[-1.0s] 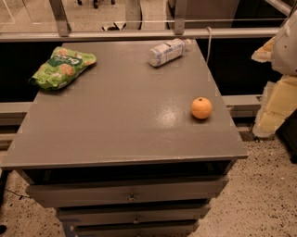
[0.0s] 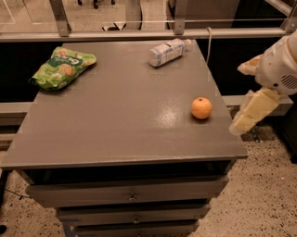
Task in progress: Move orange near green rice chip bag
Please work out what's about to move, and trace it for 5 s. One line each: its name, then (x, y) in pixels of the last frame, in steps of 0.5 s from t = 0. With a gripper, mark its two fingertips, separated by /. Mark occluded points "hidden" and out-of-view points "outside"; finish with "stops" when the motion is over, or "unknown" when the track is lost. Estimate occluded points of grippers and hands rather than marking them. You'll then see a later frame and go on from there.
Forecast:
orange: (202, 108) (202, 108) (202, 108) (201, 109) (197, 112) (196, 100) (198, 88) (179, 81) (150, 75) (121, 70) (99, 71)
robot gripper with yellow fingers: (234, 132)/(239, 69) (214, 131)/(224, 76) (202, 135)/(214, 84) (193, 129)/(204, 93) (189, 118)/(195, 100) (188, 107)/(194, 89) (191, 96)/(196, 77) (171, 88)/(178, 70) (142, 81)/(150, 64) (113, 76)/(121, 60) (92, 77)/(100, 61)

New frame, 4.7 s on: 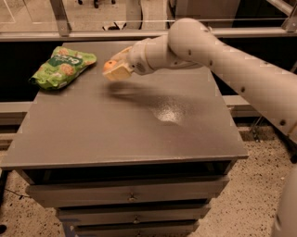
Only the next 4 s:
orange: (112, 69) (93, 72) (83, 75) (78, 77) (73, 79) stops
robot gripper with yellow fingers: (104, 75)/(112, 59) (85, 78)/(93, 62) (75, 80)/(84, 64) (70, 82)/(79, 67) (65, 84)/(74, 69) (63, 88)/(78, 66) (69, 93)/(90, 59) (82, 94)/(107, 54) (102, 94)/(131, 50)

